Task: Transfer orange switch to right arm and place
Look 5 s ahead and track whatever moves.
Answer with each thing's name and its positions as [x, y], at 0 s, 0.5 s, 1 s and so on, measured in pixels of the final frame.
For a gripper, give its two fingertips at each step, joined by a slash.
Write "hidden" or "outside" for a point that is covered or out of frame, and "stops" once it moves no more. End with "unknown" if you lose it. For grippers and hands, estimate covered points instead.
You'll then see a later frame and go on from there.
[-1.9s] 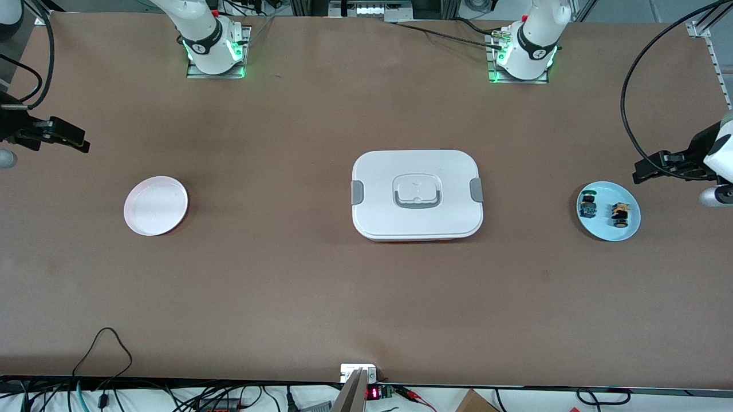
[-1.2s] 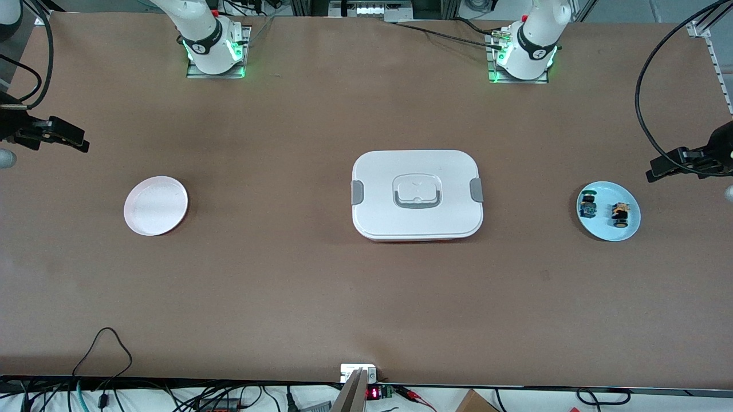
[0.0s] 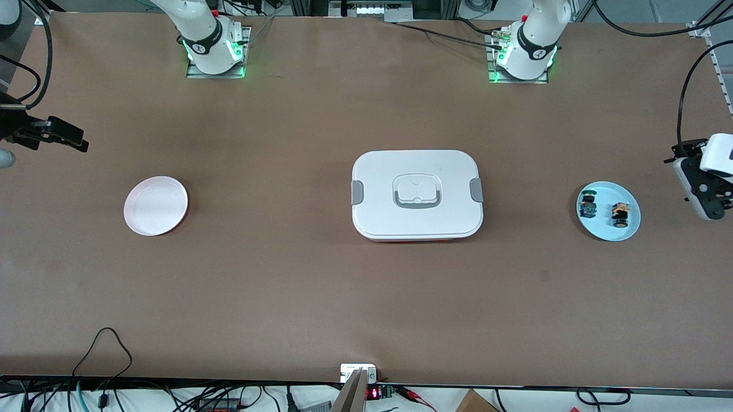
orange switch: [621, 214] [621, 214] [621, 214] [621, 214] [621, 214] [621, 214] [620, 214] [618, 211] [593, 196] [544, 168] [495, 141]
robot's left gripper: [670, 162]/[689, 197] [653, 179]/[655, 212] [634, 190]/[631, 219] [629, 196]/[625, 224] [627, 199]/[625, 226] [625, 200]/[623, 227] [623, 204]/[621, 227] [622, 203]/[623, 224] [602, 183]/[598, 207] [532, 155]/[524, 182] [493, 131]/[484, 165]

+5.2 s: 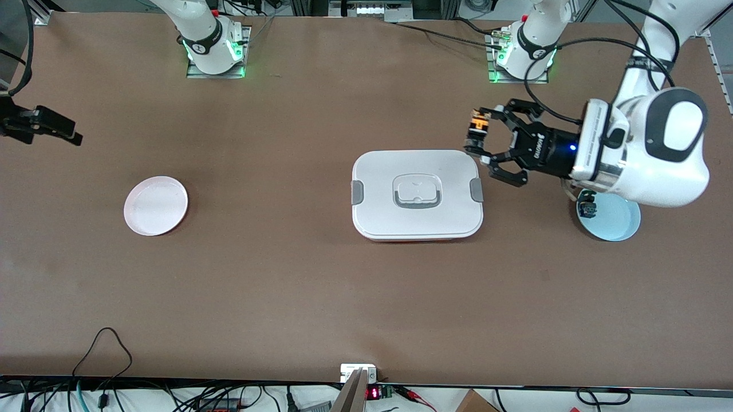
orange switch: [478, 132] [440, 117] stops
robot's left gripper: [477, 115]/[468, 150] [438, 98]/[431, 135] [441, 101]/[434, 138] [441, 101]/[434, 138] [440, 102]/[434, 140] stops
robot's right gripper: [34, 140]/[78, 142] [117, 157]/[146, 149] [202, 165]/[215, 154] [272, 157]/[267, 151] [352, 149]/[352, 143] [392, 138]/[398, 130] [418, 138]/[425, 133] [428, 134]/[438, 128] [442, 125]/[453, 119] stops

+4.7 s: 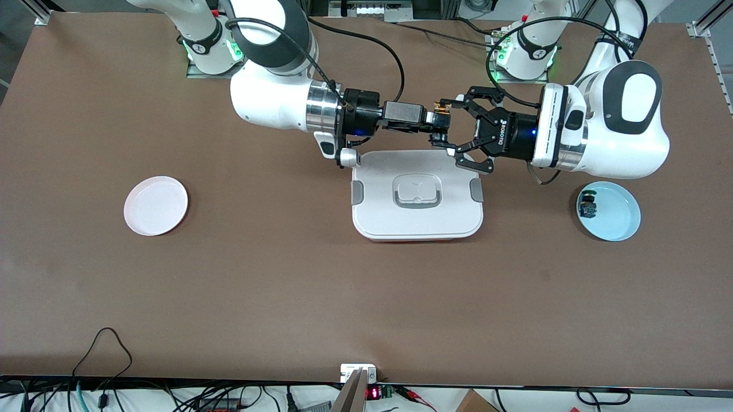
orange switch: [441, 122] [441, 122] [441, 122] [441, 122] [441, 122] [442, 122] [434, 124] [409, 133] [346, 142] [309, 149] [258, 149]
robot's left gripper: [437, 106]/[432, 143] [437, 106]/[432, 143] [438, 106]/[432, 143] [438, 106]/[432, 143] [438, 106]/[432, 143] [458, 111]/[453, 162] [557, 153]/[561, 202] [640, 200]/[655, 248] [680, 217]/[702, 261] [697, 220]/[725, 260] [655, 214]/[693, 250]
robot's right gripper: [441, 128]/[450, 121] [446, 130]/[452, 123] [449, 130]/[453, 125] [449, 130]/[453, 125] [449, 131]/[453, 125] [449, 130]/[454, 124] [449, 130]/[453, 124] [421, 141]/[423, 135] [357, 148]/[357, 143] [316, 154]/[319, 149] [256, 152]/[261, 145]

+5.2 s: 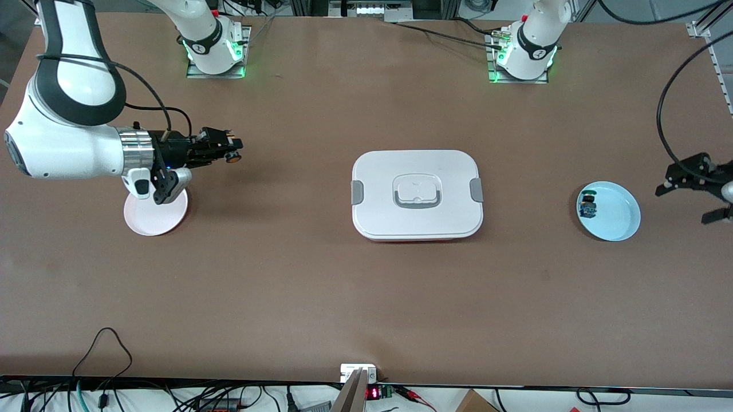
orange switch: [233, 149] [177, 154] [135, 170] [142, 182] [149, 193] [153, 200] stops
robot's left gripper: [659, 192]/[702, 217] [635, 158]/[682, 163] [625, 159]/[674, 163] [634, 143]/[682, 143] [635, 142]/[683, 141] [638, 144]/[686, 142] [640, 142]/[688, 140] stops
robot's right gripper: [231, 152]/[239, 144] [171, 157]/[180, 146] [131, 177]/[139, 165] [136, 197]/[142, 184] [146, 203]/[150, 190] [152, 210]/[153, 198] [156, 210]/[156, 197] [152, 218]/[154, 190] [127, 220]/[136, 188] [90, 217]/[116, 185] [85, 187]/[123, 174]

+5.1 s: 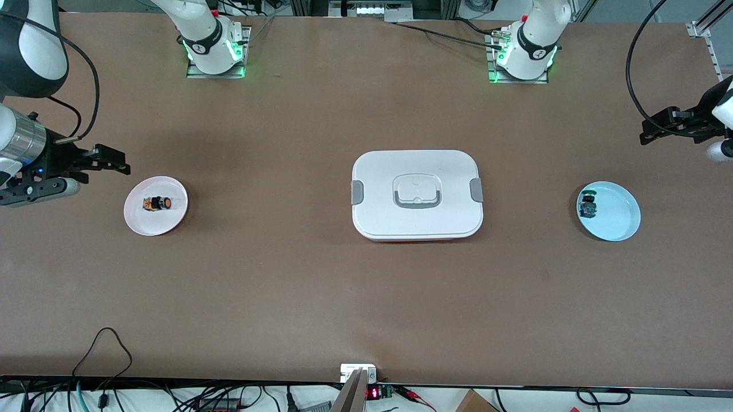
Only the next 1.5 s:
robot's right gripper: [87, 180]/[126, 171] [69, 168]/[111, 165] [7, 156]/[56, 159] [11, 143]/[60, 148]

